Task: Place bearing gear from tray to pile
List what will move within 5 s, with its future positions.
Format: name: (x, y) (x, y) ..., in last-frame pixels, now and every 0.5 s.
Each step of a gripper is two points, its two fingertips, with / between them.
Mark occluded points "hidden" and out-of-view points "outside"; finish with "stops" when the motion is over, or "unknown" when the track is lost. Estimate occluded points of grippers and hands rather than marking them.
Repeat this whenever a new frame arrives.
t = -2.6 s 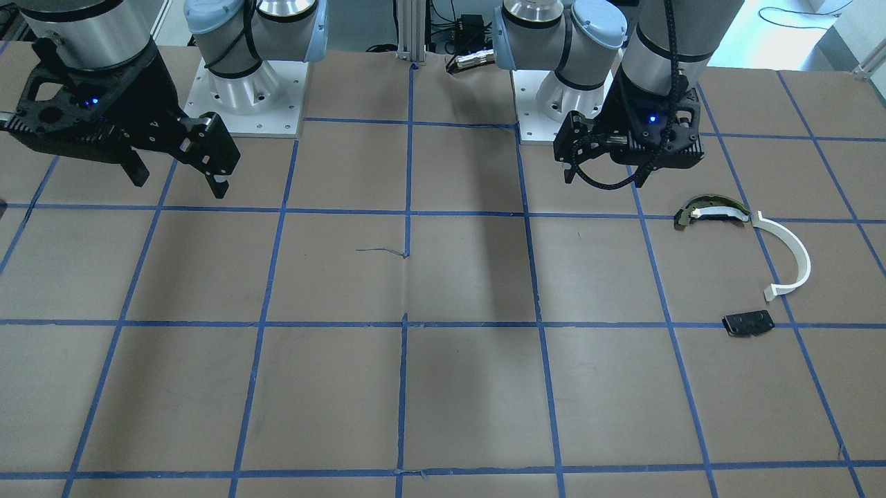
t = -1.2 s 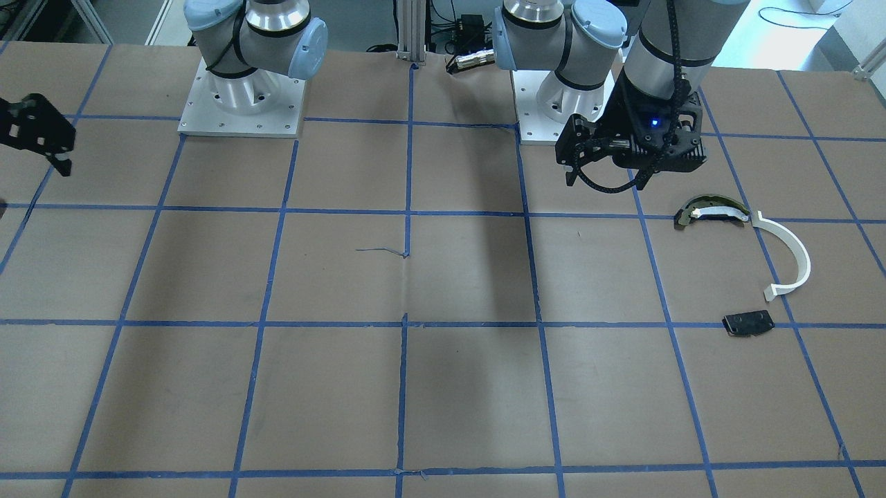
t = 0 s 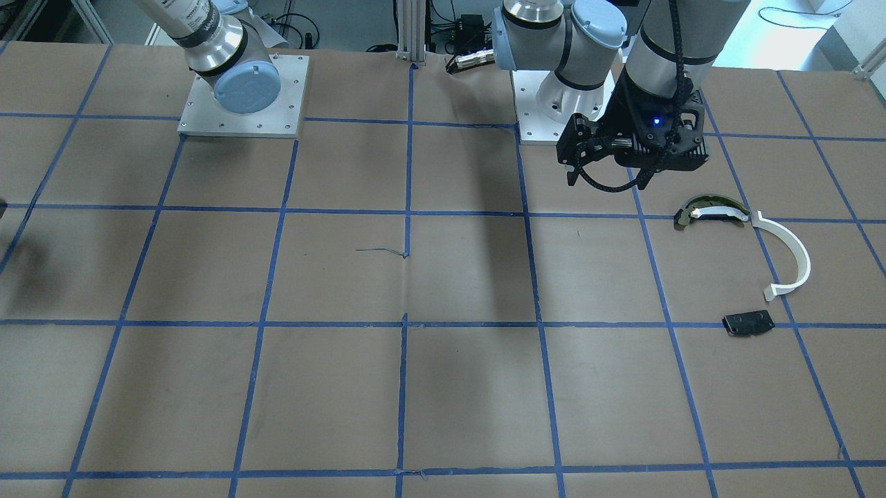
robot's right gripper: outside outside outside outside outside outside outside outside outside outside (145, 178)/(125, 178)

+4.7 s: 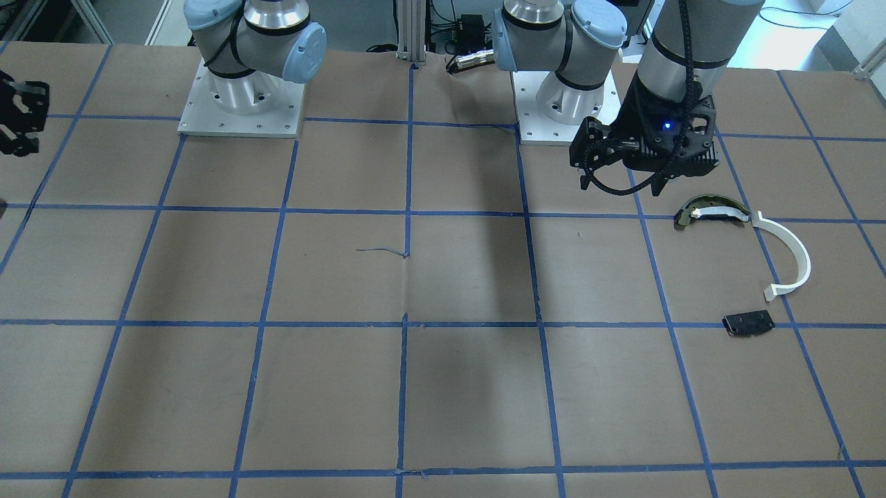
robot's left gripper: (648, 193)/(584, 187) (648, 197)/(584, 191) (644, 201)/(581, 198) (643, 204)/(580, 201) (633, 214)/(572, 213) (600, 250)/(540, 245) (508, 292)/(453, 281) (458, 309)/(408, 295) (438, 324)/(393, 309) (430, 321)/(394, 309) (430, 318)/(397, 307)
robot's right gripper: (35, 148)/(14, 149) (211, 205)/(193, 205) (369, 264)/(354, 263) (409, 289)/(395, 290) (408, 279)/(363, 282) (267, 218)/(209, 226) (61, 181)/outside outside outside outside outside

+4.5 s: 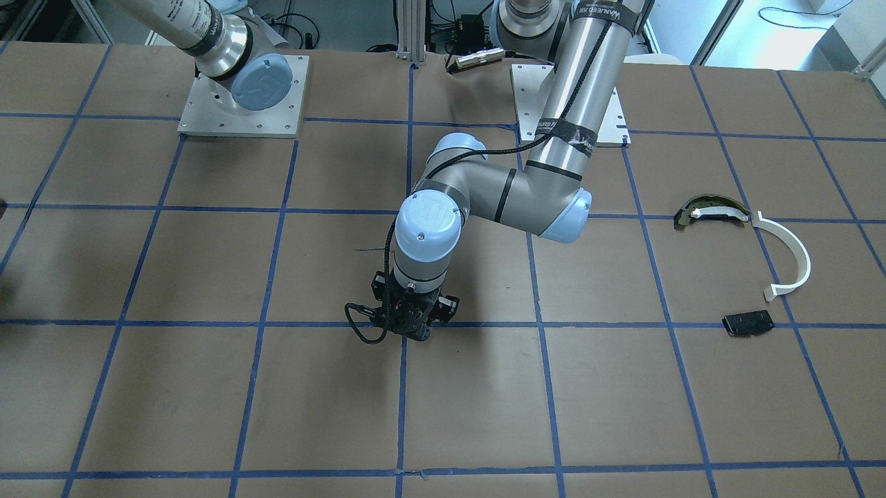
robot's left gripper: (429, 321)/(395, 309) (430, 318)/(398, 307) (420, 314)/(407, 310) (436, 315)/(423, 311) (532, 316)/(518, 314) (653, 316)/(640, 313) (738, 288)/(725, 286) (773, 258)/(762, 257) (750, 260)/(740, 260) (740, 267)/(730, 266) (763, 267)/(728, 264)
robot's right gripper: outside outside outside outside outside outside outside outside (86, 188)/(67, 189) (228, 216)/(212, 214) (354, 267)/(340, 264)

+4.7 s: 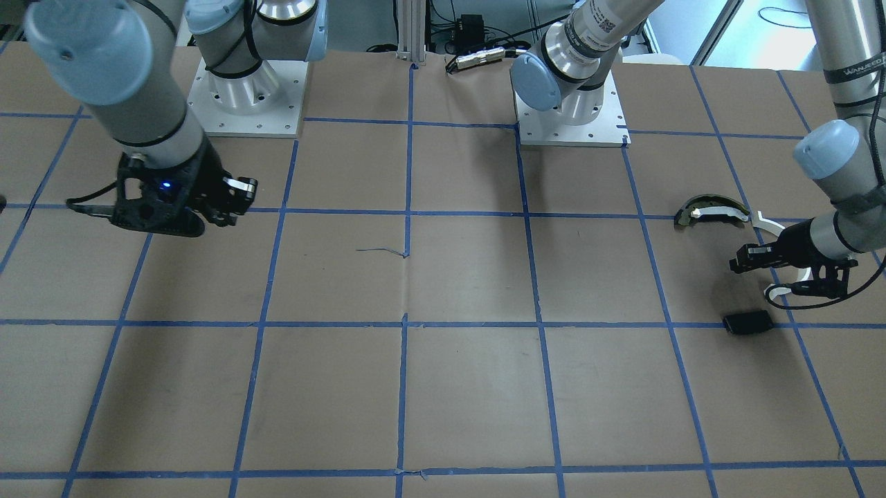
robot's left gripper: (745, 267)/(728, 266) (775, 270)/(733, 267) (756, 299)/(705, 289) (687, 317)/(636, 305) (652, 320)/(600, 307) (601, 337)/(547, 327) (546, 338)/(495, 346) (486, 344)/(442, 368) (448, 339)/(409, 369) (435, 336)/(397, 367) (428, 335)/(393, 365)
robot's right gripper: (276, 232)/(261, 230) (375, 276)/(361, 273) (393, 284)/(379, 281) (401, 287)/(383, 283) (412, 288)/(365, 280) (342, 271)/(290, 264) (257, 231)/(190, 222) (243, 199)/(167, 190) (245, 193)/(170, 185) stops

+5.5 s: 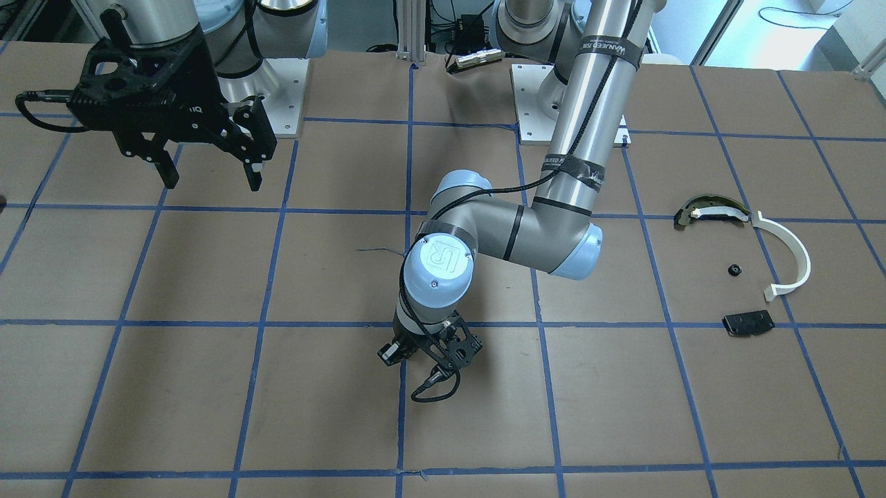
robot's left gripper: (412, 348)/(404, 355) (414, 350)/(407, 354) (491, 350)/(484, 353) (614, 321)/(607, 322) (689, 286)/(682, 286) (727, 260)/(721, 260) (733, 266)/(727, 266) (726, 267)/(720, 267) (728, 266)/(722, 266) (733, 266)/(717, 267) (753, 265)/(718, 269)

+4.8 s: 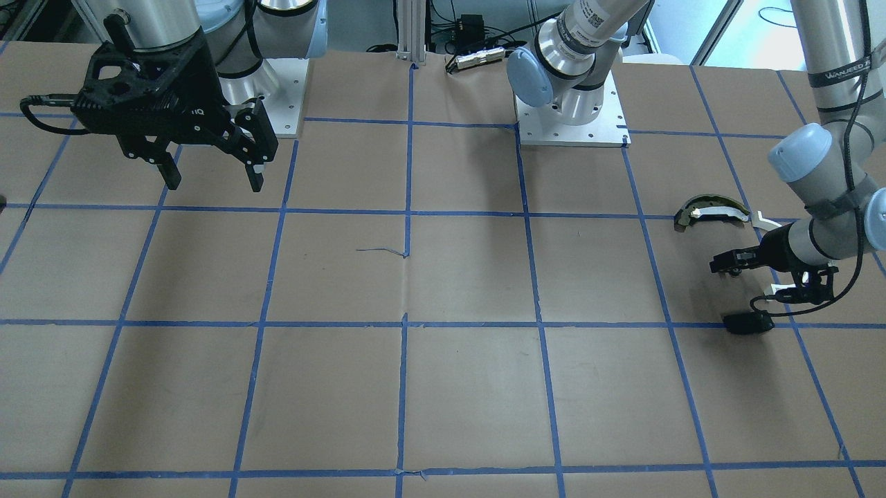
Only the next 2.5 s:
robot's left gripper: (741, 265)/(714, 268) (777, 268)/(732, 271) (763, 252)/(705, 253) (688, 203)/(622, 199) (656, 184)/(590, 178) (648, 184)/(583, 178)

